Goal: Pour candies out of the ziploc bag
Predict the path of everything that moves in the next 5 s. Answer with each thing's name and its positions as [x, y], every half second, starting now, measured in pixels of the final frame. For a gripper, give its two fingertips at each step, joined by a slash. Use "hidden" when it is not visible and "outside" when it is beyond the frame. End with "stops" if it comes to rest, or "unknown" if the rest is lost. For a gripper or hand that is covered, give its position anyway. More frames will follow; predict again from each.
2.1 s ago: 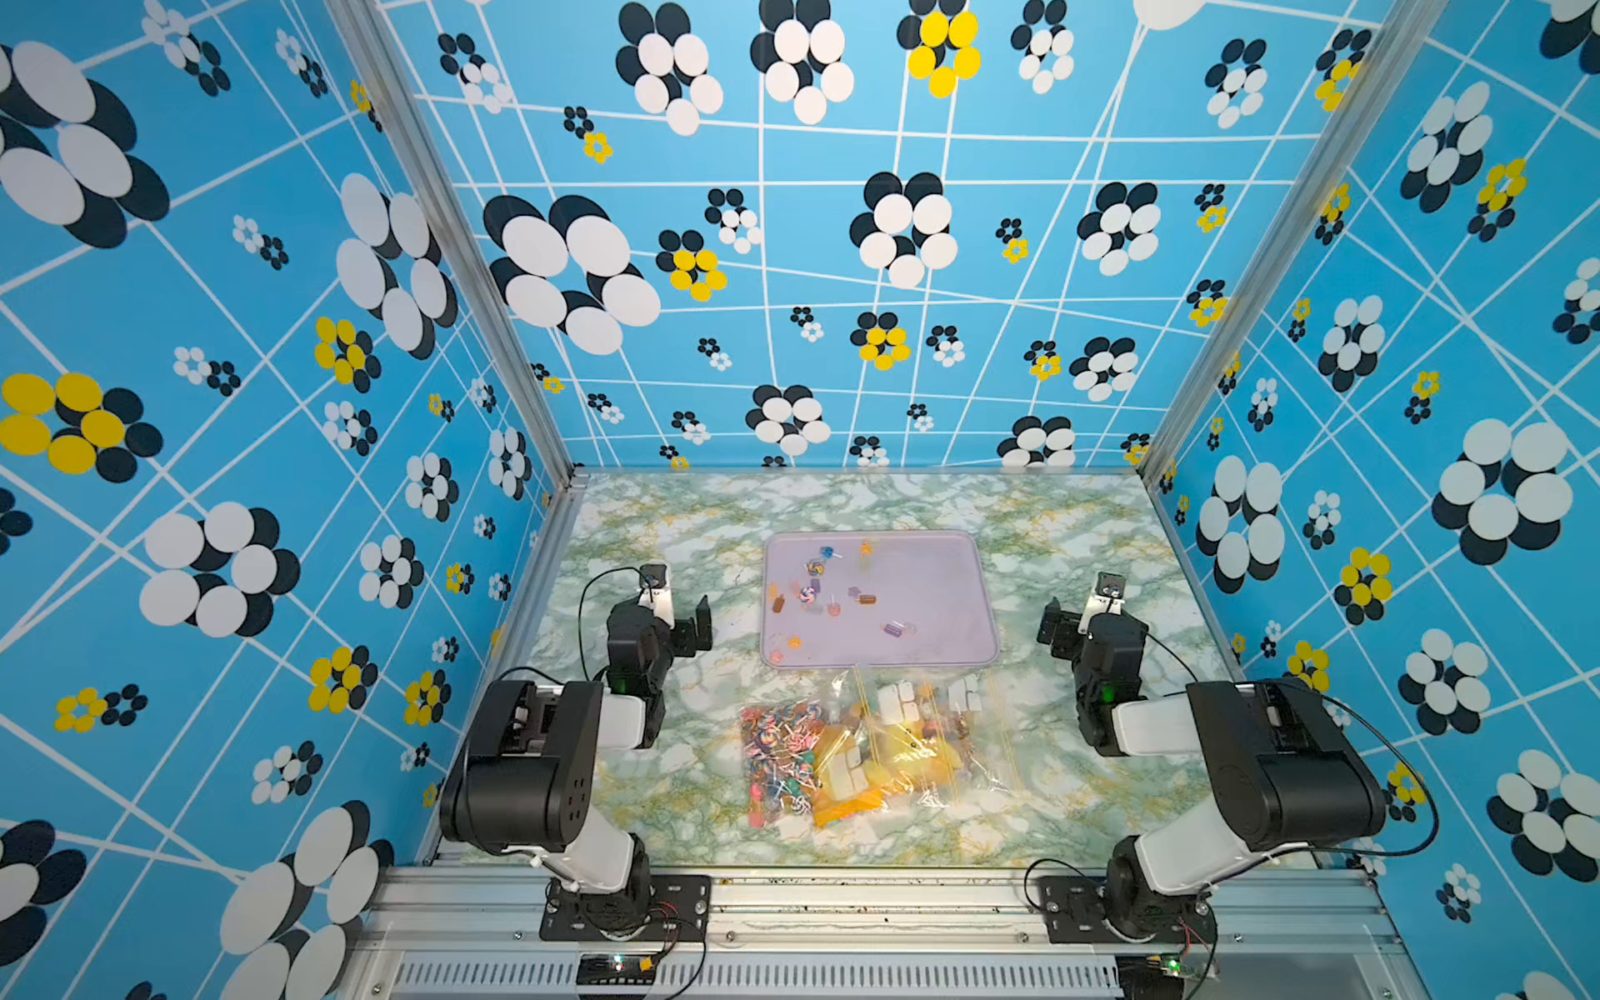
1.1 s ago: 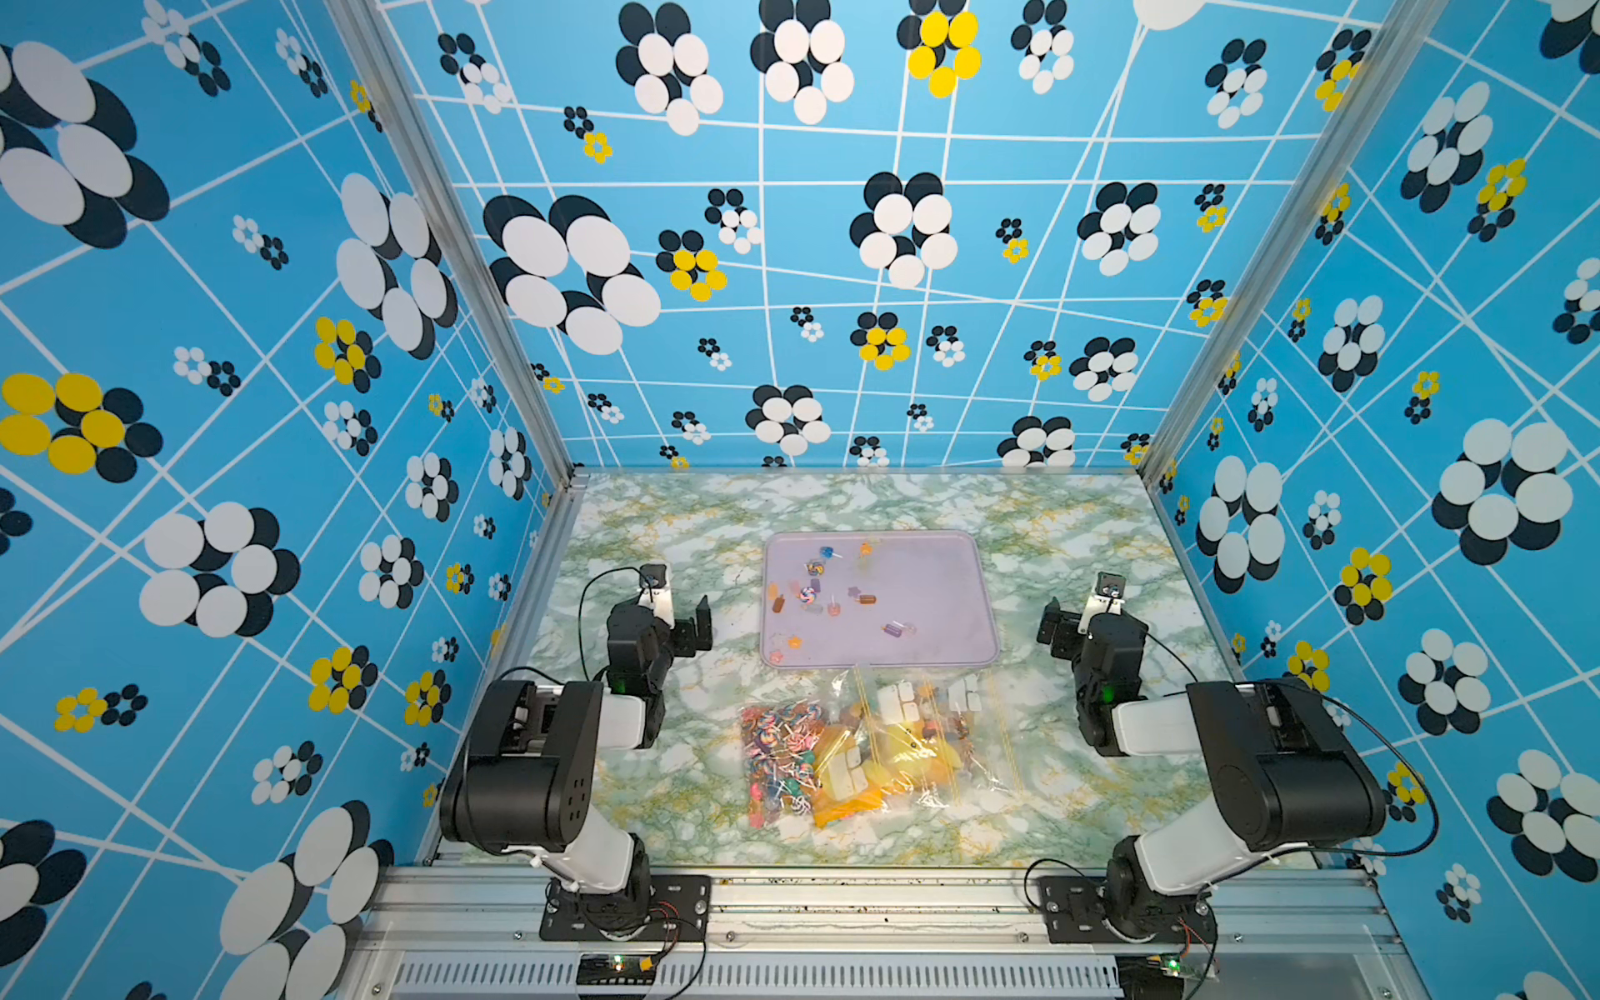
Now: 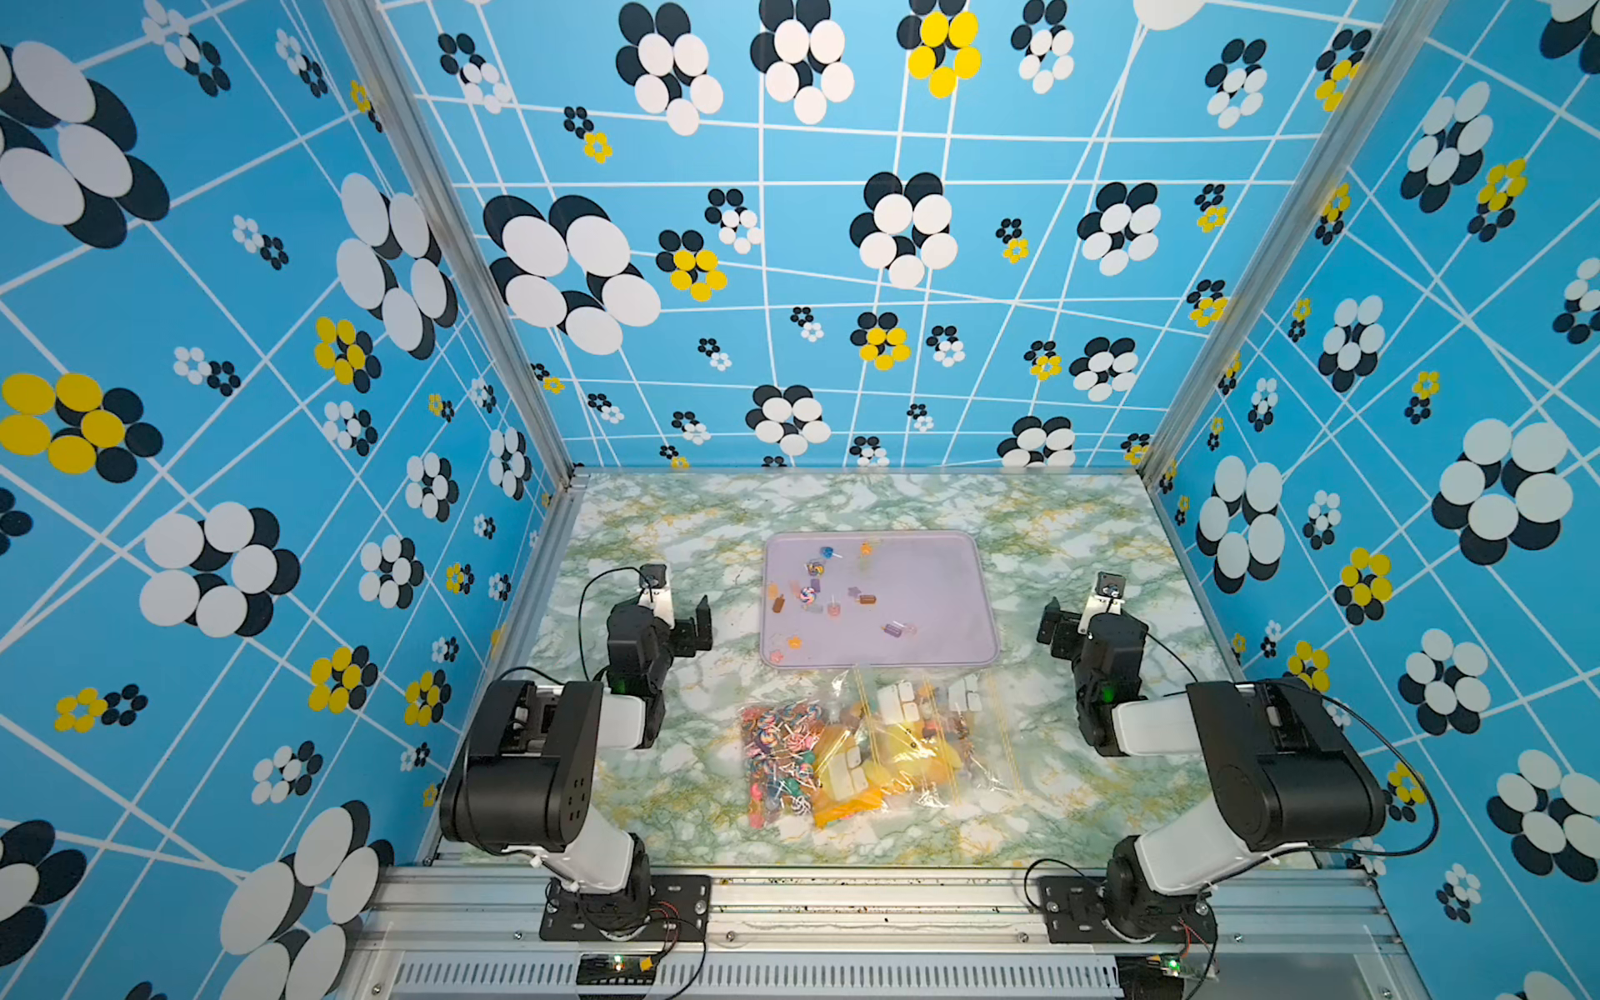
ziploc bag of colorful candies: [783, 755] [783, 755] [783, 755] [783, 755] [783, 755] [783, 755] [783, 755] [786, 753] [788, 743] [788, 726] [790, 712]
robot's left gripper: [647, 592]/[704, 595] [647, 592]/[704, 595] [647, 592]/[704, 595] [644, 592]/[702, 595] [630, 601]/[689, 596] [630, 545]/[700, 535] [738, 674]/[800, 668] [748, 735]/[794, 718] [769, 712]/[793, 699] [745, 696]/[759, 686] [728, 675]/[766, 656]
robot's right gripper: [1056, 601]/[1118, 613] [1056, 601]/[1118, 613] [1056, 601]/[1118, 613] [1056, 601]/[1118, 613] [1058, 600]/[1120, 613] [1042, 518]/[1094, 540] [909, 593]/[945, 591] [867, 664]/[893, 659] [855, 698]/[871, 696] [846, 676]/[864, 674] [873, 644]/[888, 643]

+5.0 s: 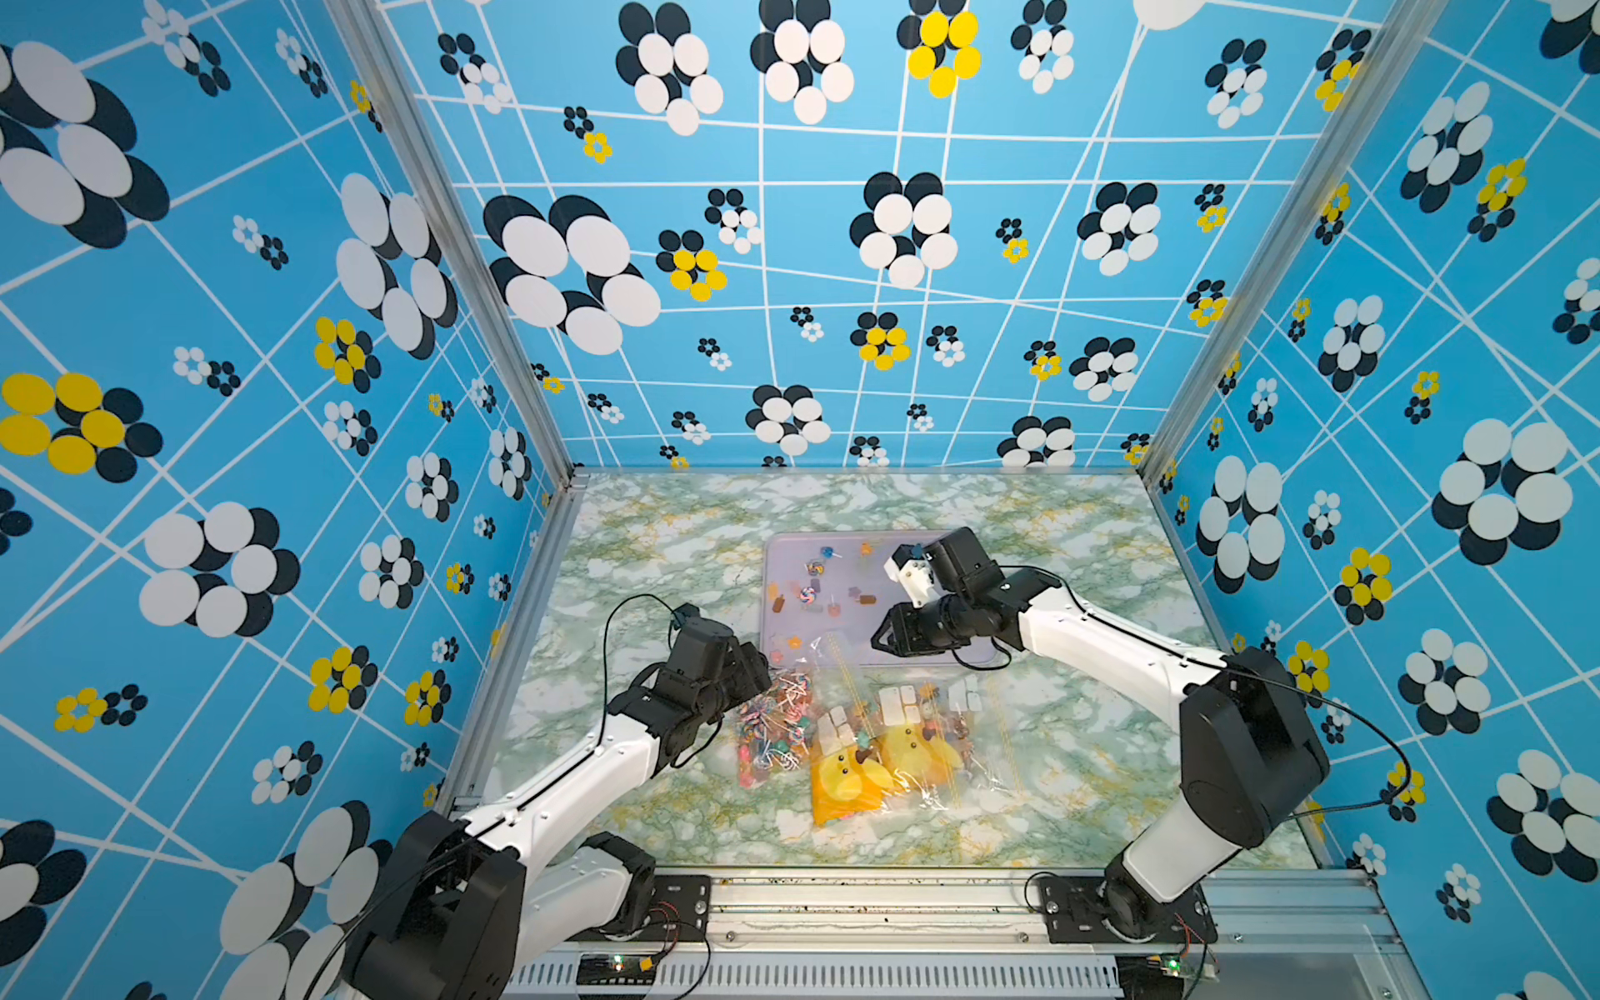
robot's left gripper: [728, 675]/[766, 656] [768, 660]/[799, 647] [806, 647]/[832, 638] [821, 642]/[846, 633] [826, 640]/[850, 632] [832, 644]/[849, 638] [837, 647]/[849, 643] [839, 650]/[844, 648] stops
robot's right gripper: [873, 644]/[888, 643] [859, 649]/[869, 648] [852, 655]/[856, 655] [868, 657]/[875, 658] [856, 668]/[863, 668] [842, 678]/[848, 678] [841, 677]/[847, 678] [842, 679]/[848, 680] [844, 678]/[850, 678] [846, 660]/[858, 661] [836, 657]/[848, 658]

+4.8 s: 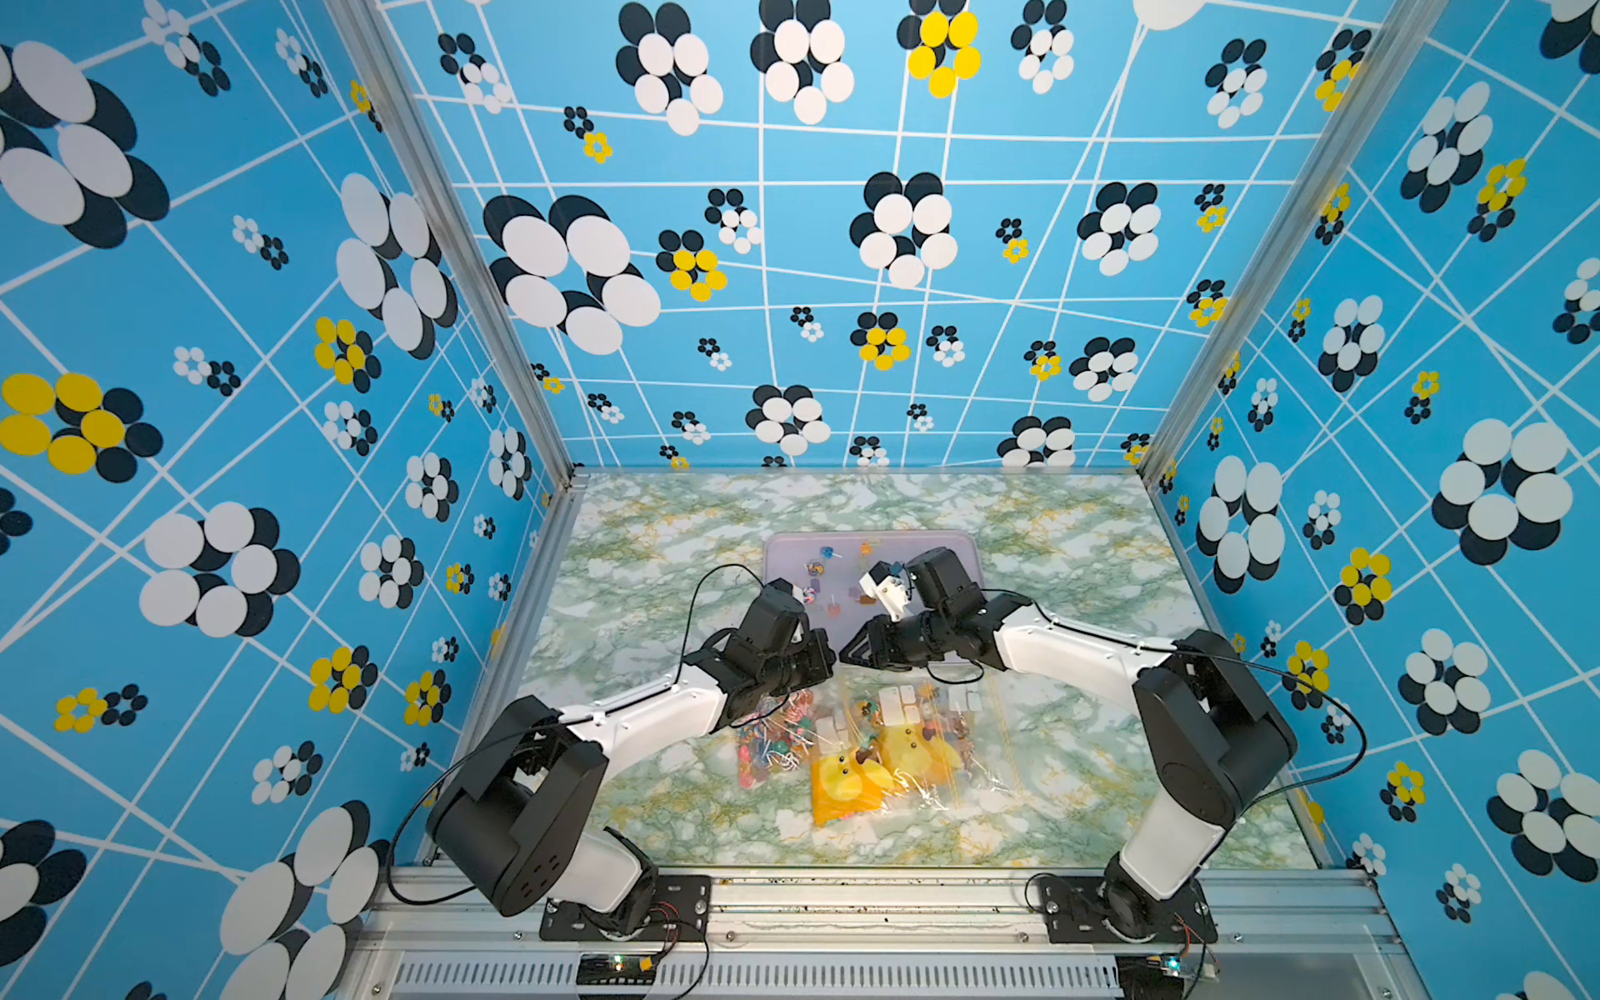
robot's right gripper: [841, 657]/[852, 659] [836, 659]/[846, 660] [840, 664]/[848, 665] [843, 671]/[847, 672] [842, 674]/[846, 674] [843, 675]/[851, 676] [868, 657]/[878, 658] [873, 654]/[883, 655] [877, 656]/[886, 657] [879, 656]/[888, 657] [866, 662]/[877, 663]

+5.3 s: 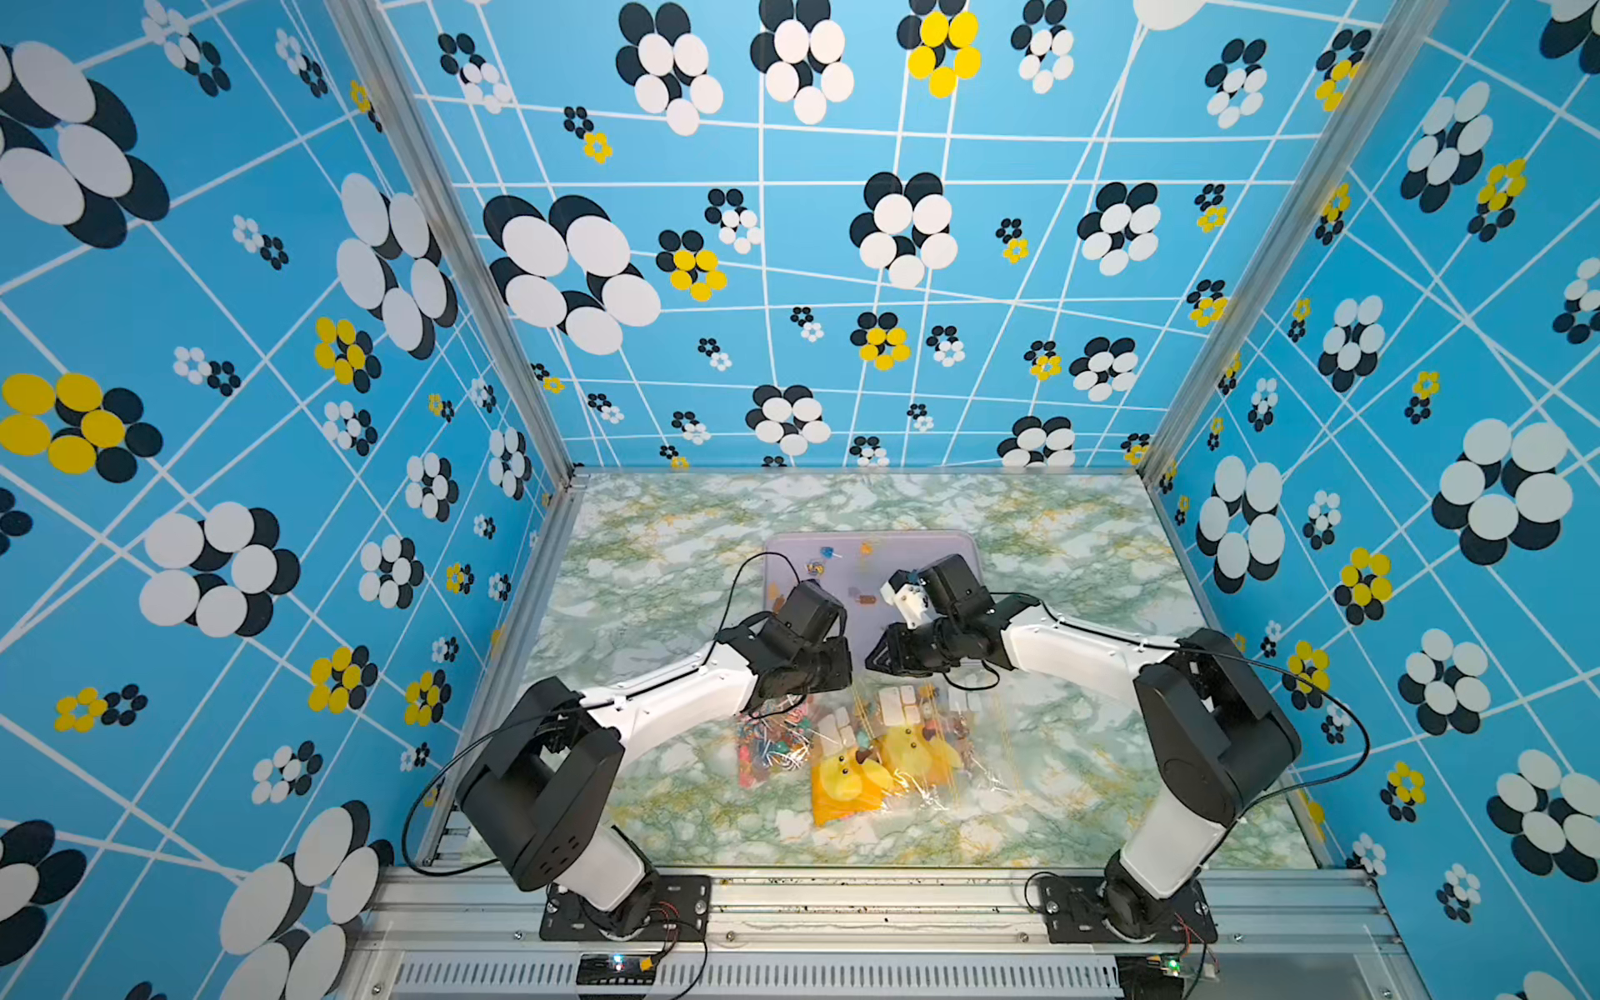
robot's right gripper: [867, 664]/[878, 665] [884, 651]/[894, 653] [884, 652]/[895, 653] [884, 651]/[896, 653] [885, 649]/[896, 650] [885, 648]/[896, 649] [884, 648]/[896, 650] [848, 659]/[861, 660] [837, 664]/[850, 665] [829, 672]/[842, 673] [830, 670]/[839, 672]

